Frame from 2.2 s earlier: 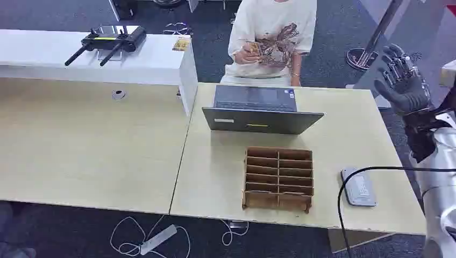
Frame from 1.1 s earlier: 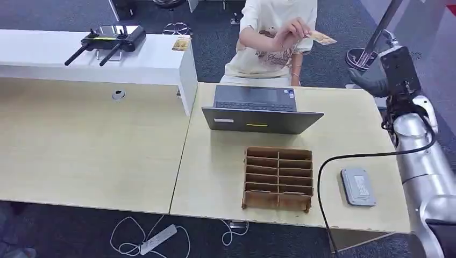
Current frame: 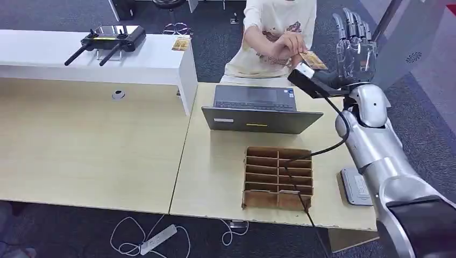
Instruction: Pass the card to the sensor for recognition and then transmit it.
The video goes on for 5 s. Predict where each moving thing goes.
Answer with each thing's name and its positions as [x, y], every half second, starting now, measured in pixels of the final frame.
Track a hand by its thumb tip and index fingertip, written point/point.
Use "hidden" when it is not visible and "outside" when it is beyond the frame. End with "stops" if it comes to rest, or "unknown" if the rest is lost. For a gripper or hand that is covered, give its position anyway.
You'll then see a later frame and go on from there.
yellow card: [313, 61] [318, 50] [324, 46] [325, 46] [327, 45] [332, 43] [350, 45] [375, 63] [396, 81] [415, 97] [434, 114]
robot hand: [316, 73]/[336, 15] [320, 56]/[325, 32] [325, 47]/[331, 40] [326, 45]/[333, 38] [330, 44]/[338, 37] [340, 41]/[349, 37] [361, 43]/[368, 41] [388, 61]/[395, 61] [410, 79]/[416, 79] [430, 97]/[436, 97] [450, 114]/[455, 114]
human hand on the left: [299, 53]/[306, 52] [303, 50]/[308, 47] [300, 49]/[303, 39] [261, 48]/[264, 41] outside outside outside outside outside outside outside

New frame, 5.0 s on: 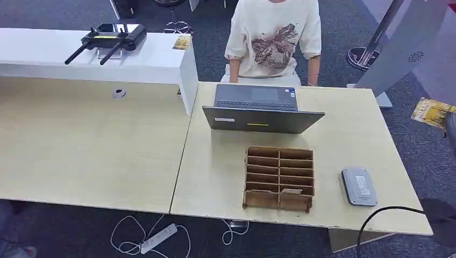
yellow card: [434, 114] [413, 107] [402, 111] [401, 121] [405, 131] [406, 134] [399, 140] [391, 149] [388, 155] [386, 162] [384, 169]
robot hand: [450, 114]/[455, 114] [426, 107]/[434, 108] [413, 110]/[421, 112] [410, 120]/[419, 121] [415, 130]/[424, 132] [417, 134]/[425, 135] [410, 140]/[418, 141] [401, 149]/[409, 149] [398, 154]/[406, 154] [395, 162]/[403, 161] [393, 169]/[400, 168]

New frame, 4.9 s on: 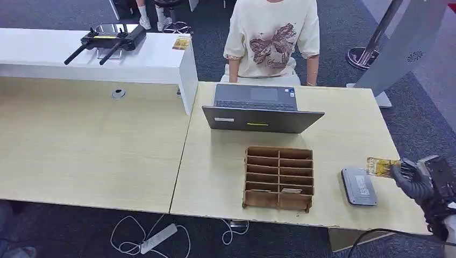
yellow card: [384, 168] [381, 175] [379, 181] [375, 184] [371, 184] [367, 183] [365, 182] [366, 177] [375, 157] [386, 128] [391, 103]
robot hand: [393, 167]/[400, 167] [391, 174]/[398, 173] [389, 181]/[396, 179] [384, 183]/[392, 181] [379, 183]/[386, 181] [374, 183]/[381, 180] [372, 181]/[379, 179] [372, 177]/[380, 175] [382, 156]/[390, 154] [393, 127]/[401, 124] [398, 102]/[406, 99]

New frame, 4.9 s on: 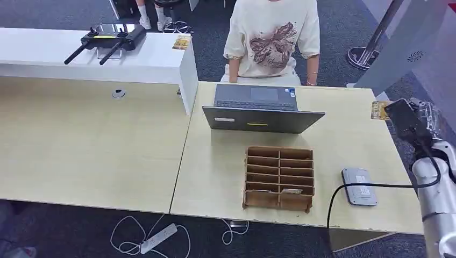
yellow card: [390, 110] [395, 73] [366, 47] [336, 41] [316, 42] [312, 47] [310, 46] [309, 45] [308, 39] [306, 34] [315, 82]
robot hand: [397, 109]/[405, 106] [401, 73]/[410, 68] [369, 47]/[377, 41] [338, 41]/[346, 33] [317, 43]/[324, 33] [313, 47]/[319, 38] [310, 54]/[316, 33] [306, 61]/[314, 26] [305, 66]/[317, 18] [322, 65]/[344, 13] [358, 71]/[392, 23]
human hand on the right: outside outside outside outside [299, 70]/[294, 78] [306, 53]/[304, 63] [306, 48]/[306, 59] [304, 46]/[306, 56] [304, 39]/[308, 48] [311, 32]/[313, 36] [316, 82]/[318, 88]

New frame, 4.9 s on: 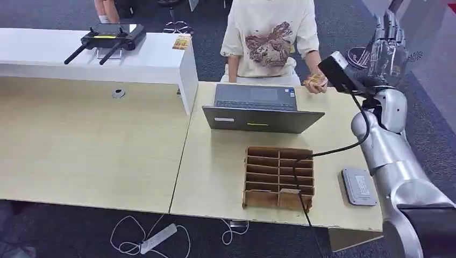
robot hand: [348, 69]/[378, 16] [397, 78]/[452, 53] outside outside [415, 202]/[442, 184] [403, 201]/[445, 186] [371, 194]/[430, 174] [350, 191]/[410, 164] [342, 191]/[395, 163] [328, 193]/[372, 160] [313, 195]/[348, 158]

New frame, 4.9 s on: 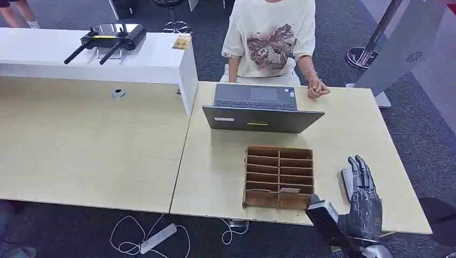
robot hand: [313, 195]/[350, 158] [311, 196]/[342, 158] [308, 197]/[335, 159] [306, 198]/[327, 160] [307, 194]/[318, 172] [305, 192]/[311, 179] [301, 193]/[307, 179] [297, 194]/[304, 179] [294, 195]/[300, 178] stops

